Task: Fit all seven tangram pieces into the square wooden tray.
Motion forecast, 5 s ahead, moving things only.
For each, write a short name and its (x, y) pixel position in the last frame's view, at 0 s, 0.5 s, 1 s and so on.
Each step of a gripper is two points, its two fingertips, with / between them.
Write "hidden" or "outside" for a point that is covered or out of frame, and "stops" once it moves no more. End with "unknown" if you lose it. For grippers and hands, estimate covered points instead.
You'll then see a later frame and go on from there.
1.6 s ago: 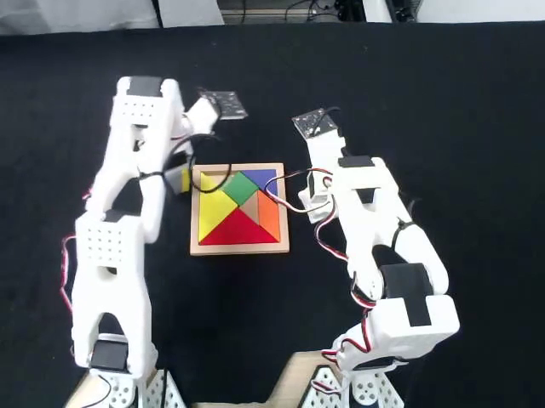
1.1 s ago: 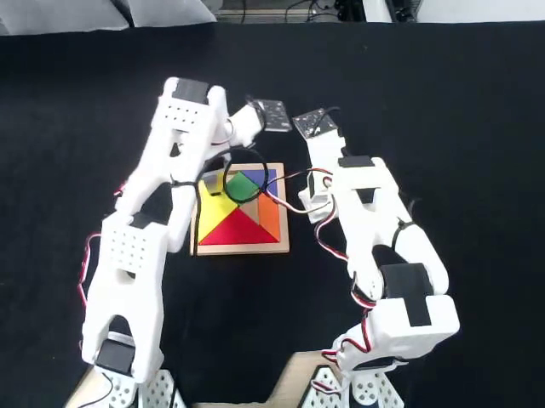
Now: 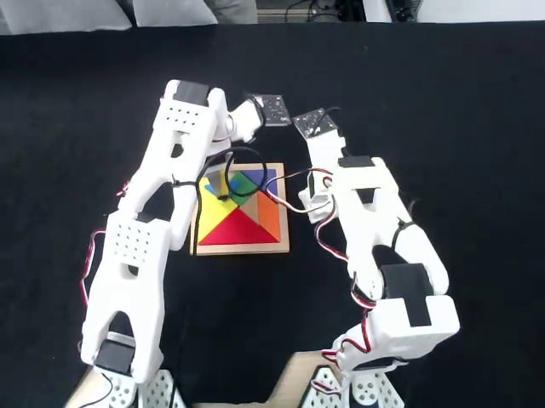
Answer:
left gripper: (219, 197)/(227, 195) (219, 193)/(227, 190) (219, 189)/(227, 185) (228, 184)/(236, 180) (245, 180)/(252, 176) (249, 158)/(256, 152) (208, 135)/(219, 120) (109, 157)/(116, 148) (57, 196)/(63, 196) (89, 230)/(96, 230) (85, 228)/(92, 224)
right gripper: (308, 202)/(315, 200) (308, 202)/(315, 200) (308, 202)/(315, 200) (308, 202)/(315, 200) (307, 202)/(314, 200) (307, 202)/(314, 200) (307, 202)/(314, 200) (314, 183)/(322, 181) (360, 161)/(369, 160) (370, 196)/(378, 196) (353, 200)/(360, 199)

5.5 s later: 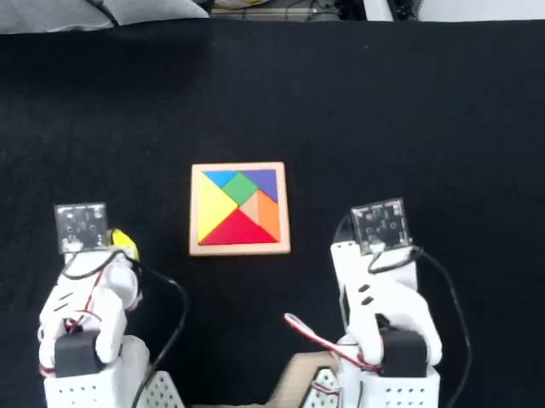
left gripper: (109, 233)/(117, 229) (115, 248)/(123, 246) (117, 258)/(124, 256) (112, 260)/(120, 258) (107, 261)/(115, 259) stops
right gripper: (347, 216)/(354, 214) (343, 238)/(351, 236) (343, 252)/(351, 250) (348, 255)/(356, 254) (353, 258)/(361, 257) stops

